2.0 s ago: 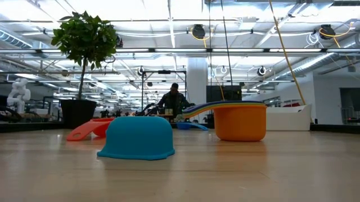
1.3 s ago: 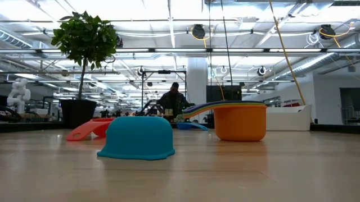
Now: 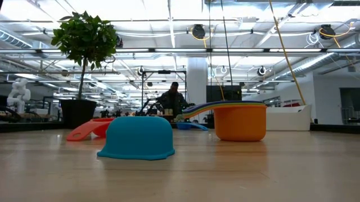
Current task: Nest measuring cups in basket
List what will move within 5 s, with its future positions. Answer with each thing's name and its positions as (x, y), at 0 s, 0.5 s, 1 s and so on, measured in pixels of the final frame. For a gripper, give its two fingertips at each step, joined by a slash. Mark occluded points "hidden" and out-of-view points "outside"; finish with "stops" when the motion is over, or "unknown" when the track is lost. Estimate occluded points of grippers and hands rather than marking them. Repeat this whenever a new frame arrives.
yellow measuring cup: hidden hidden hidden hidden hidden (223, 12) (226, 3) (203, 1) hidden hidden hidden
robot's left gripper: outside outside outside outside (212, 23)/(216, 31) (190, 30)/(194, 35) (187, 39)/(190, 44) (189, 16)/(192, 20) outside outside outside

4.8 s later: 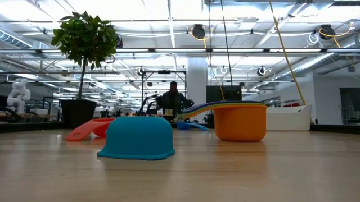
yellow measuring cup: hidden hidden hidden hidden hidden hidden hidden (233, 20) (233, 32) (234, 52) (238, 66)
robot's left gripper: outside outside outside outside outside outside outside outside outside (204, 13)/(204, 13) (211, 32)/(211, 32)

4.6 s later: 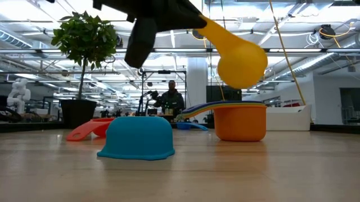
yellow measuring cup: (235, 56) (238, 68) (239, 79) (238, 85) (234, 100) (234, 106) stops
robot's left gripper: (206, 20)/(206, 20) (211, 35)/(211, 35) (213, 48)/(213, 50) (209, 56)/(209, 62) (187, 50)/(190, 62) (159, 42)/(163, 38) (181, 58)/(192, 52) (203, 89)/(220, 97) (205, 96)/(221, 107) (217, 101)/(228, 109) (216, 88)/(229, 98)

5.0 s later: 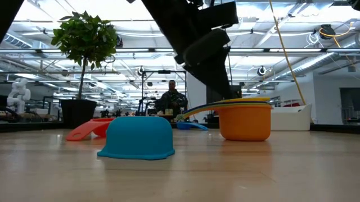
yellow measuring cup: (236, 107) (242, 106) (245, 106) stops
orange measuring cup with nested green and purple cups: (240, 119) (245, 119) stops
robot's left gripper: (216, 88)/(229, 98) (214, 98)/(226, 102) (216, 85)/(224, 99) (215, 88)/(224, 100) (191, 72)/(208, 87) (192, 89)/(204, 100) (194, 104)/(206, 115) (197, 108)/(205, 120) (199, 109)/(208, 120) stops
robot's right gripper: outside outside outside outside outside (235, 3)/(235, 3) (238, 83)/(238, 83) (230, 102)/(230, 102) (225, 98)/(225, 98) (226, 96)/(226, 96) (223, 89)/(223, 89)

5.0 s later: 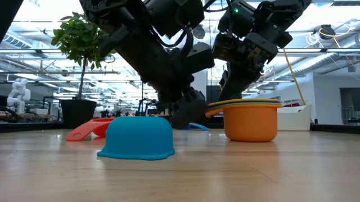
robot's left gripper: (200, 109)/(208, 121) (185, 79)/(187, 87) (203, 42)/(203, 33) (210, 104)/(205, 109) (219, 102)/(215, 107) (216, 114)/(213, 120) (216, 116)/(213, 121) (213, 120)/(211, 122) (201, 124)/(201, 124) (200, 123)/(201, 121) (141, 127)/(137, 134)
robot's right gripper: (223, 89)/(223, 89) (228, 53)/(228, 53) (265, 37)/(265, 37) (269, 35)/(269, 35) (269, 35)/(269, 35) (269, 35)/(269, 35) (269, 35)/(269, 35) (269, 35)/(269, 35) (263, 26)/(263, 26) (262, 23)/(262, 23) (254, 16)/(254, 16)

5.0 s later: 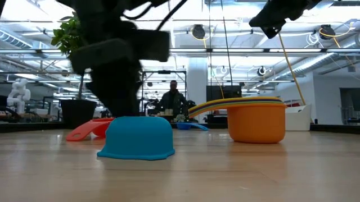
teal measuring cup: (138, 139) (137, 139) (153, 142) (156, 143) (156, 143) (159, 145) (175, 151) hidden hidden hidden hidden
robot's left gripper: (141, 127)/(137, 134) (118, 130)/(116, 139) (101, 139)/(89, 142) (103, 139)/(109, 137) (119, 138)/(124, 136) (116, 155)/(119, 153) (128, 149)/(127, 148) (149, 29)/(149, 29) outside outside outside
robot's right gripper: (254, 16)/(254, 16) (267, 25)/(267, 25) outside outside outside outside outside outside outside outside outside

